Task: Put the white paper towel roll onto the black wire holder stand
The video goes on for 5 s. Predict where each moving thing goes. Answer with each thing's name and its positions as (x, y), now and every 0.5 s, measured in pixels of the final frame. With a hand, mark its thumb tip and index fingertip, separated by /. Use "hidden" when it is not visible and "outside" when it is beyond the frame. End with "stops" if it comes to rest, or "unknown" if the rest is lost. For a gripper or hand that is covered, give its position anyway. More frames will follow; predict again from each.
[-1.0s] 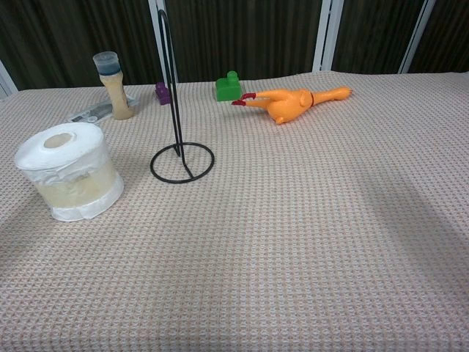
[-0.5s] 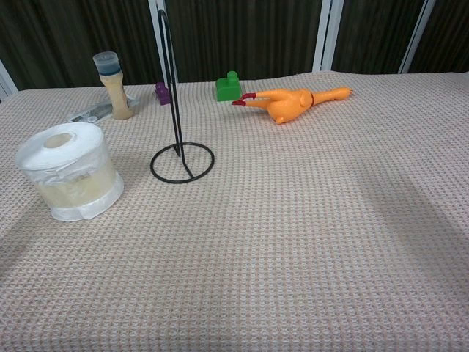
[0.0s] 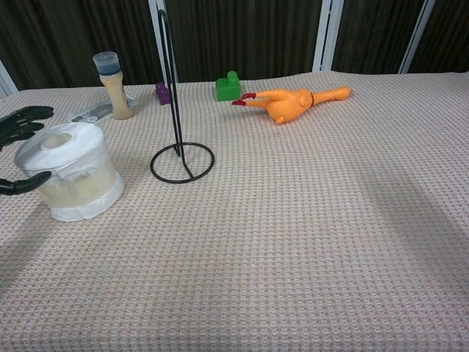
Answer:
white paper towel roll: (71, 171) (75, 167) (68, 139) (51, 34) (84, 0) (134, 0) (146, 0) (155, 4) (164, 37) (175, 130) (175, 139)
black five-fingered robot hand: (51, 174)/(54, 112) (73, 169)/(71, 116) (64, 135)/(66, 96) (29, 34)/(31, 0) outside outside outside (147, 0)/(143, 0) (152, 1)/(148, 0) (127, 22)/(125, 5) (29, 100)/(39, 25)

